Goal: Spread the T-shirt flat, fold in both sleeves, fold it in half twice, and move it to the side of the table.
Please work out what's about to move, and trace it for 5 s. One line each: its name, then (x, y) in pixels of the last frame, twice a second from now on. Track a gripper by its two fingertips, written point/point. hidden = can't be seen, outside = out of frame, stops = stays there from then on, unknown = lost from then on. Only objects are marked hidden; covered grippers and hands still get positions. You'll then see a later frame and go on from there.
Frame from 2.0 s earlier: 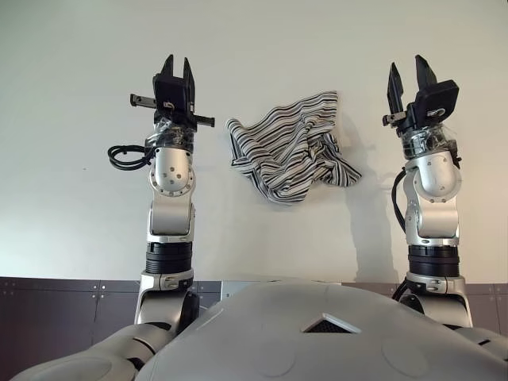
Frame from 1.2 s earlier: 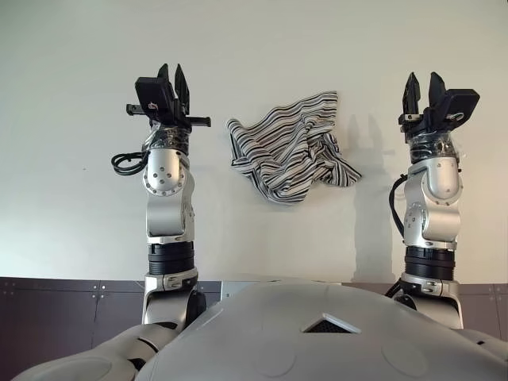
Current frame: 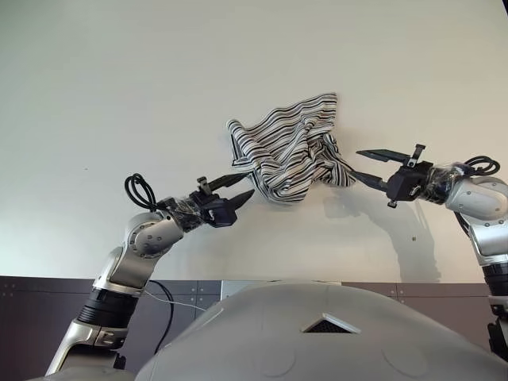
black and white striped T-shirt: (292, 148) (292, 148) (297, 143) (314, 141) (329, 107) (323, 101) (317, 116) (316, 121) stops
left gripper: (248, 173)/(254, 190) (266, 174)/(269, 189) (260, 179)/(262, 185) (251, 174)/(252, 177) (241, 156)/(242, 160) (274, 143)/(276, 147) (295, 138)/(298, 142) (287, 133)/(292, 139) (279, 128)/(286, 136) (272, 126)/(287, 144) (275, 124)/(279, 128)
right gripper: (349, 172)/(356, 152) (344, 184)/(347, 166) (355, 185)/(357, 176) (398, 148)/(399, 142) outside (362, 134)/(366, 127) (360, 143)/(364, 136) (357, 159)/(361, 151) (354, 174)/(358, 166) (354, 174)/(357, 166) (349, 175)/(353, 168)

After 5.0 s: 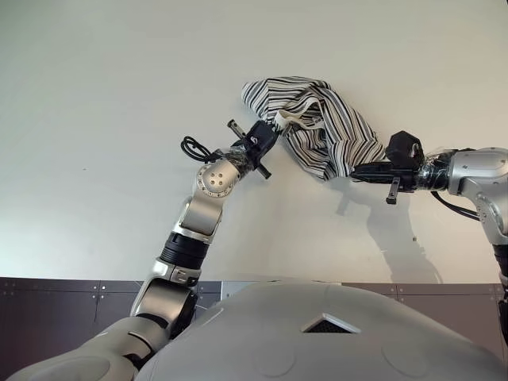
black and white striped T-shirt: (315, 125) (311, 123) (309, 129) (310, 134) (312, 136) (313, 136) (310, 139) (303, 153) (303, 154) (302, 145) (295, 100)
left gripper: (275, 124)/(279, 128) (262, 116)/(265, 123) (250, 124)/(251, 131) (242, 122)/(242, 129) (241, 114)/(240, 122) (243, 105)/(242, 114) (242, 122)/(241, 130) (247, 199)/(246, 207) (226, 182)/(225, 193) (237, 175)/(235, 185) outside
right gripper: (349, 175)/(353, 168) (371, 153)/(375, 146) (392, 142)/(397, 135) (401, 142)/(406, 129) (370, 173)/(375, 158) (350, 180)/(352, 169) (356, 173)/(356, 167) (383, 167)/(383, 161) (383, 170)/(382, 165) (379, 169)/(378, 164) outside

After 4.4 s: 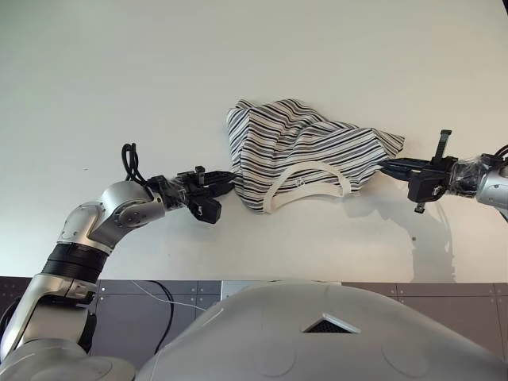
black and white striped T-shirt: (303, 154) (296, 109) (289, 65) (283, 20) (301, 46) (314, 73) (307, 101) (300, 129) (293, 152) (287, 156) (287, 156)
left gripper: (237, 175)/(235, 185) outside outside outside outside (197, 53)/(196, 61) (201, 91)/(202, 101) (205, 129)/(208, 142) (207, 163)/(211, 178) (203, 179)/(205, 192) (154, 167)/(164, 172)
right gripper: (379, 169)/(378, 164) outside outside outside outside (427, 30)/(429, 21) (417, 80)/(419, 69) (406, 129)/(409, 118) (396, 173)/(399, 161) (387, 196)/(389, 184) (422, 150)/(429, 138)

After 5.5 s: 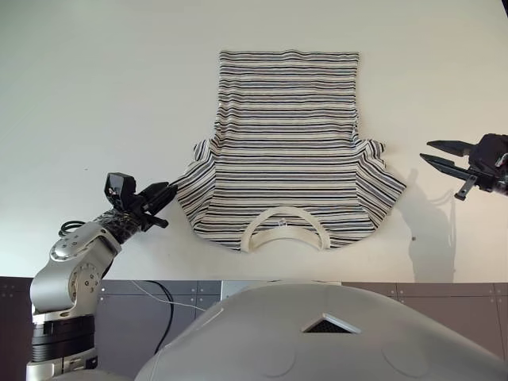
left gripper: (169, 183)/(178, 187) (174, 176)/(177, 179) (212, 181)/(213, 184) (252, 185)/(255, 193) (233, 153)/(239, 164) (218, 128)/(226, 139) (222, 122)/(231, 132) (225, 116)/(234, 126) (225, 113)/(235, 123) (217, 155)/(224, 165) (211, 185)/(216, 197)
right gripper: (420, 154)/(426, 143) (417, 155)/(424, 143) (410, 154)/(416, 143) (401, 152)/(407, 141) (398, 178)/(405, 170) (396, 196)/(403, 190) (395, 192)/(400, 187) (379, 188)/(383, 184) (344, 185)/(348, 180) (365, 170)/(370, 164) (378, 171)/(383, 163)

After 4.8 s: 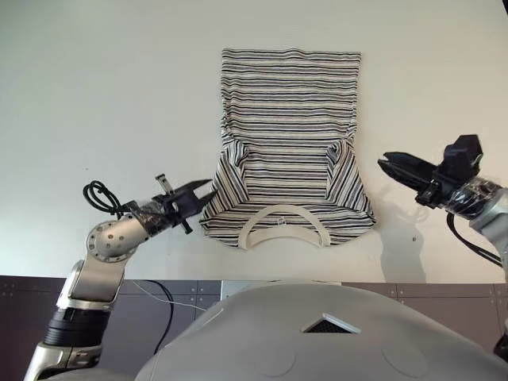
black and white striped T-shirt: (287, 152) (288, 154) (288, 156) (288, 158) (288, 158) (288, 158) (289, 164) (294, 163) (296, 142) (294, 124) (294, 124)
left gripper: (212, 179)/(217, 190) (210, 193)/(214, 206) (209, 206)/(210, 222) (207, 220)/(206, 238) (216, 220)/(211, 231) (216, 223)/(213, 229) (213, 228)/(210, 233) (201, 194)/(200, 202) (206, 121)/(208, 130) (213, 57)/(220, 66) (234, 77)/(243, 89)
right gripper: (378, 161)/(383, 154) (379, 185)/(384, 175) (380, 210)/(384, 197) (382, 234)/(384, 218) (376, 230)/(374, 214) (371, 228)/(368, 216) (370, 233)/(368, 228) (396, 213)/(396, 206) (394, 144)/(396, 135) (375, 80)/(383, 70) (349, 87)/(361, 71)

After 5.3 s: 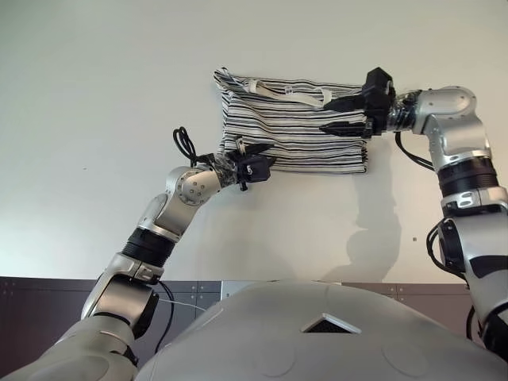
black and white striped T-shirt: (294, 124) (292, 123) (286, 127) (261, 142) (255, 148) (252, 151) (257, 166) (245, 160) stops
left gripper: (275, 144)/(277, 158) (273, 144)/(275, 157) (251, 149)/(255, 163) (210, 126)/(214, 139) (206, 130)/(208, 144) (268, 155)/(270, 169) (254, 205)/(252, 215) (235, 172)/(236, 187) (194, 225)/(191, 243) (202, 222)/(199, 234) (207, 223)/(205, 229)
right gripper: (319, 128)/(323, 107) (333, 94)/(346, 75) (332, 110)/(340, 86) (305, 165)/(298, 144) (324, 163)/(322, 141) (330, 174)/(329, 150) (333, 205)/(329, 182) (375, 171)/(383, 147) (376, 172)/(387, 148) (366, 176)/(375, 152) (360, 181)/(367, 156)

